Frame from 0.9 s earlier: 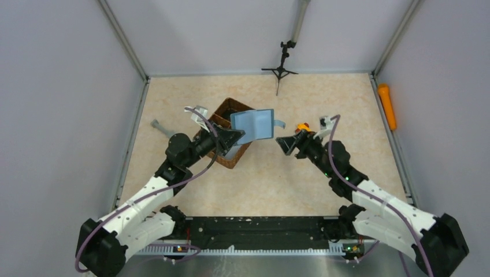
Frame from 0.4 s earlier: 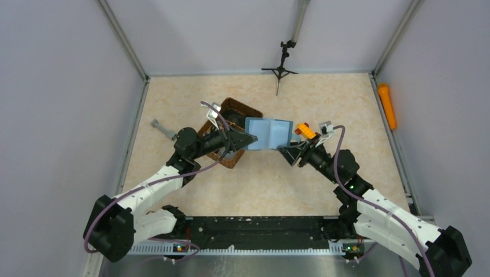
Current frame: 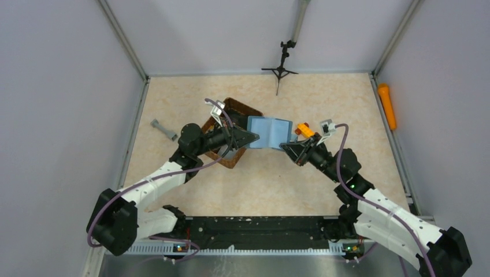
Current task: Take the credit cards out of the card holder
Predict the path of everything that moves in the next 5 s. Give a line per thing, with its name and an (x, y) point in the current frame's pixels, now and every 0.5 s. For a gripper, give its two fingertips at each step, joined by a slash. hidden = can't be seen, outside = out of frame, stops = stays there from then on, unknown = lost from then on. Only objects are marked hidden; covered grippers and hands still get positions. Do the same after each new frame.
blue card holder: (270, 133) (269, 135) (275, 138) (285, 152) (286, 161) stops
robot's left gripper: (259, 136)/(259, 136) (268, 139)/(268, 139) (273, 136)/(273, 136) (279, 156)/(285, 156) (271, 152)/(282, 154) (268, 150)/(279, 151) stops
robot's right gripper: (281, 143)/(282, 143) (272, 145)/(272, 145) (278, 142)/(279, 141) (293, 155)/(294, 155) (287, 157)/(294, 156) (274, 158)/(283, 157) (290, 153)/(290, 153) (287, 163)/(287, 163) (286, 147)/(286, 147) (288, 148)/(289, 148) (293, 164)/(293, 164)

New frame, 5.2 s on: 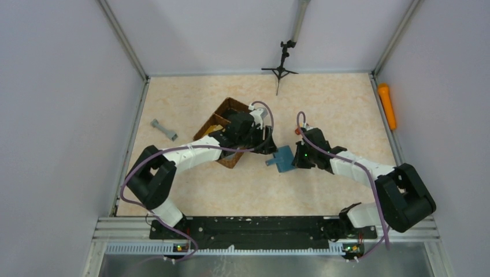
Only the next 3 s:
robot's left gripper: (267, 148)/(277, 150) (247, 137)/(265, 142) (196, 127)/(218, 126) (167, 139)/(188, 134) (167, 137)/(186, 133) stops
robot's right gripper: (293, 164)/(293, 164) (298, 138)/(320, 140) (316, 129)/(339, 134) (334, 131)/(356, 137) (334, 134)/(356, 138) (331, 137)/(353, 140) (336, 130)/(358, 135)

